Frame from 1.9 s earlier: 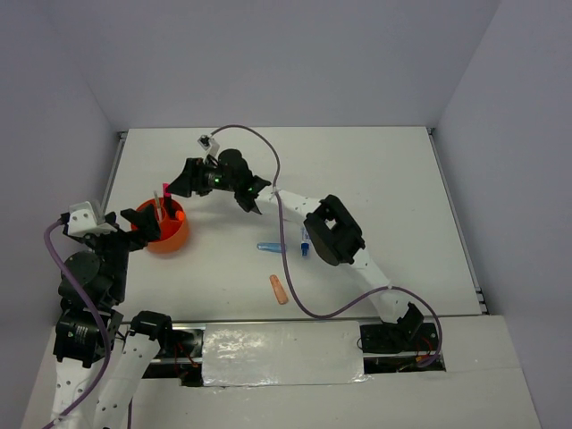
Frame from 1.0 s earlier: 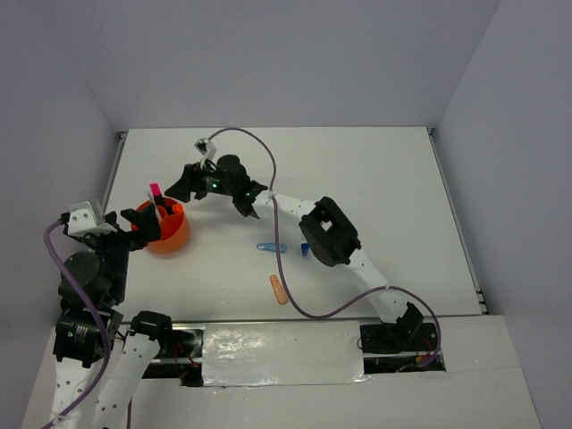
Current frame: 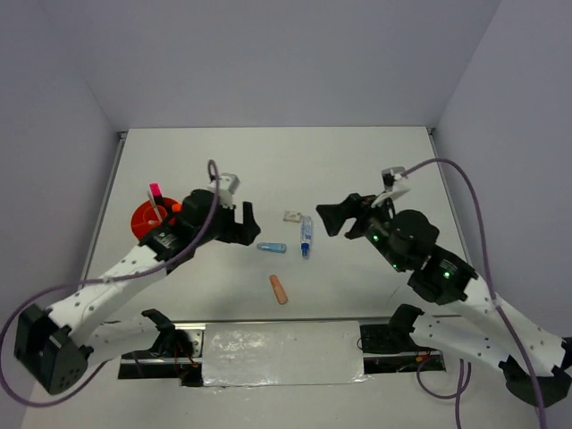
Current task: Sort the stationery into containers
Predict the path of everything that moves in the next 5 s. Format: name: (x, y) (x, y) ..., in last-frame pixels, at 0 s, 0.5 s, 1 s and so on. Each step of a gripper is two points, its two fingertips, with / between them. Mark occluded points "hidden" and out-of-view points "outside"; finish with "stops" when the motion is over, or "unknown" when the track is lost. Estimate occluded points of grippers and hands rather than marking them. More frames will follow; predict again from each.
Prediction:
translucent blue mini marker: (272, 248) (272, 248) (272, 248) (270, 246) (261, 237) hidden hidden hidden hidden hidden hidden
robot's left gripper: (231, 222)/(257, 228) (260, 237)/(286, 226) (260, 250)/(277, 231) (259, 256)/(271, 241) (260, 250)/(264, 245) (216, 190)/(223, 187) (179, 195)/(187, 197) (180, 207)/(186, 211) (173, 206)/(180, 210) stops
robot's right gripper: (318, 205)/(343, 201) (342, 225)/(370, 223) (348, 232)/(373, 229) (343, 241)/(368, 236) (336, 245)/(360, 239) (321, 251)/(343, 242) (307, 252)/(327, 241) (301, 257)/(320, 243) (299, 258)/(317, 245) stops

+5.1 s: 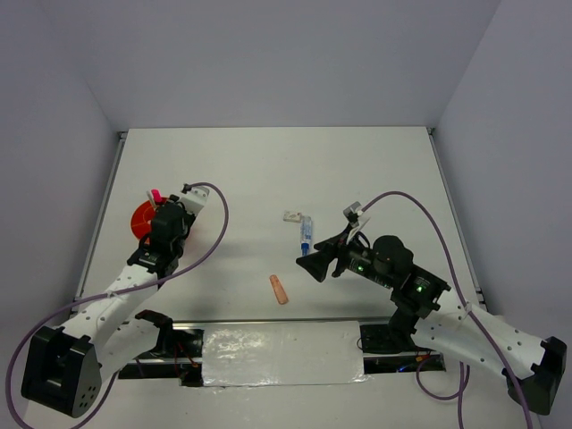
translucent orange mini marker: (279, 290) (279, 290) (279, 290) (279, 290) hidden (258, 271) (253, 256) (252, 244) hidden hidden hidden
robot's left gripper: (170, 208)/(179, 212) (167, 208)/(182, 213) (158, 182)/(192, 186) (176, 212)/(207, 212) (179, 216)/(208, 215) (229, 239)/(244, 235) (246, 240)/(258, 238) (251, 238)/(252, 238) (195, 205)/(197, 206) (171, 209)/(173, 209) (169, 209)/(175, 211)
robot's right gripper: (297, 259)/(314, 245) (298, 258)/(314, 245) (286, 276)/(307, 265) (271, 295)/(291, 282) (275, 296)/(282, 291) (255, 277)/(263, 272) (249, 263)/(257, 259) (250, 254)/(258, 251) (269, 253)/(295, 243) (282, 254)/(307, 243) (285, 254)/(310, 243)

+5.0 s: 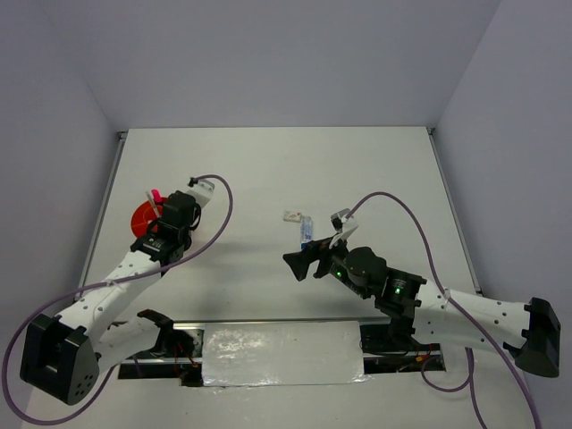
clear bottle with blue cap: (306, 236) (306, 236) (306, 236) hidden (311, 241) (302, 257) (301, 277) (298, 277) (296, 281) (293, 281) (293, 272)
robot's left gripper: (169, 209)/(175, 211) (162, 208)/(184, 216) (168, 206)/(200, 207) (179, 214)/(210, 218) (183, 215)/(213, 220) (222, 216)/(241, 238) (255, 216)/(262, 253) (285, 260)/(276, 296) (288, 265)/(280, 298) (282, 275)/(279, 289) (282, 272)/(279, 287)
robot's right gripper: (285, 254)/(310, 243) (286, 255)/(311, 244) (296, 246)/(325, 244) (294, 246)/(320, 244) (306, 244)/(316, 244) (289, 266)/(297, 261) (308, 290)/(314, 281) (303, 290)/(305, 280) (301, 293)/(302, 281) (293, 288)/(294, 277) (291, 296)/(292, 266)

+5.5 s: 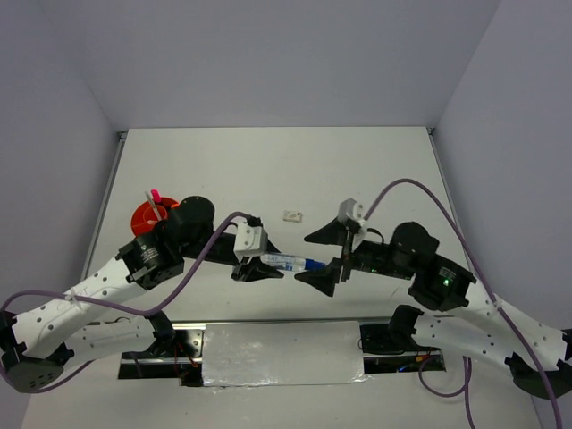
clear bottle with blue cap: (293, 263) (295, 251) (296, 240) (293, 239) (290, 240) (291, 250) (291, 256) hidden hidden hidden hidden
robot's left gripper: (286, 260)/(284, 275) (294, 252)/(295, 266) (297, 246)/(298, 260) (300, 241)/(301, 277) (287, 239)/(290, 277) (286, 240)/(290, 273) (292, 255)/(294, 277) (293, 261)/(294, 274) (252, 215)/(262, 223) (110, 188)/(123, 183) (110, 194)/(121, 188)
robot's right gripper: (294, 273)/(304, 238) (300, 251)/(309, 219) (308, 238)/(309, 230) (300, 239)/(301, 231) (294, 238)/(296, 230) (287, 262)/(288, 253) (288, 259)/(290, 250) (284, 265)/(287, 252) (318, 240)/(340, 212) (322, 248)/(344, 225) (314, 269)/(331, 241)

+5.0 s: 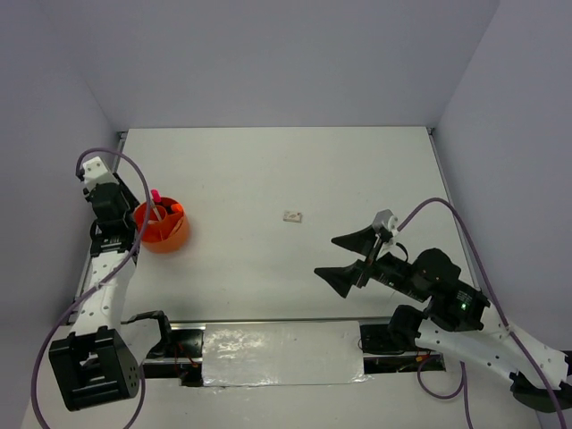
small white staple box: (292, 216) (292, 216) (292, 216) (292, 216) hidden hidden (292, 216) (286, 220) (272, 228) (258, 231) (243, 221)
robot's left gripper: (109, 195)/(121, 189) (117, 198)/(128, 193) (119, 201)/(129, 195) (115, 207)/(136, 196) (91, 200)/(120, 180) (146, 219)/(176, 211) (169, 221)/(198, 219) (175, 221)/(202, 222) (188, 222)/(213, 222) (222, 221)/(232, 224) (230, 225)/(238, 226)
robot's right gripper: (314, 267)/(331, 239) (317, 275)/(331, 246) (317, 276)/(330, 247) (314, 277)/(327, 248) (287, 268)/(306, 246) (274, 230)/(293, 212) (295, 234)/(308, 213) (295, 224)/(301, 213) (294, 235)/(300, 230) (259, 241)/(266, 238) (243, 232)/(251, 229)

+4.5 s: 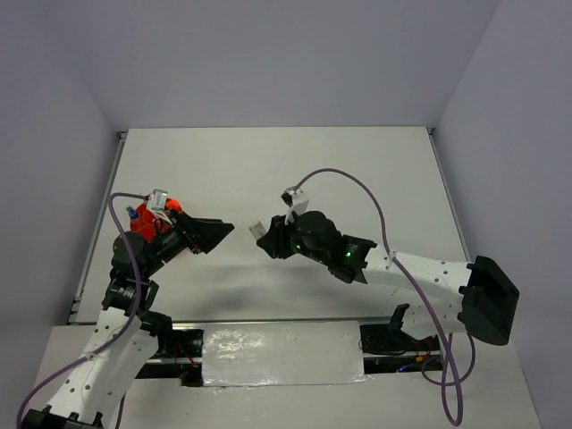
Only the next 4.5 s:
small white staple box: (258, 231) (243, 221) (238, 226) (202, 227) (158, 236) (151, 237) (158, 236) stops
robot's left gripper: (222, 221)/(232, 224) (230, 225)/(238, 226) (237, 225)/(238, 225) (199, 213)/(201, 212) (142, 235)/(143, 232) (144, 236)/(145, 233) (146, 238)/(149, 227) (140, 241)/(149, 218) (131, 214)/(163, 204) (107, 255)/(144, 245)
robot's right gripper: (259, 241)/(266, 237) (243, 232)/(251, 229) (235, 240)/(244, 236) (263, 238)/(287, 230) (285, 234)/(309, 227) (287, 238)/(311, 231) (283, 242)/(308, 234) (281, 245)/(307, 235) (351, 216)/(382, 209) (433, 242)/(460, 234)

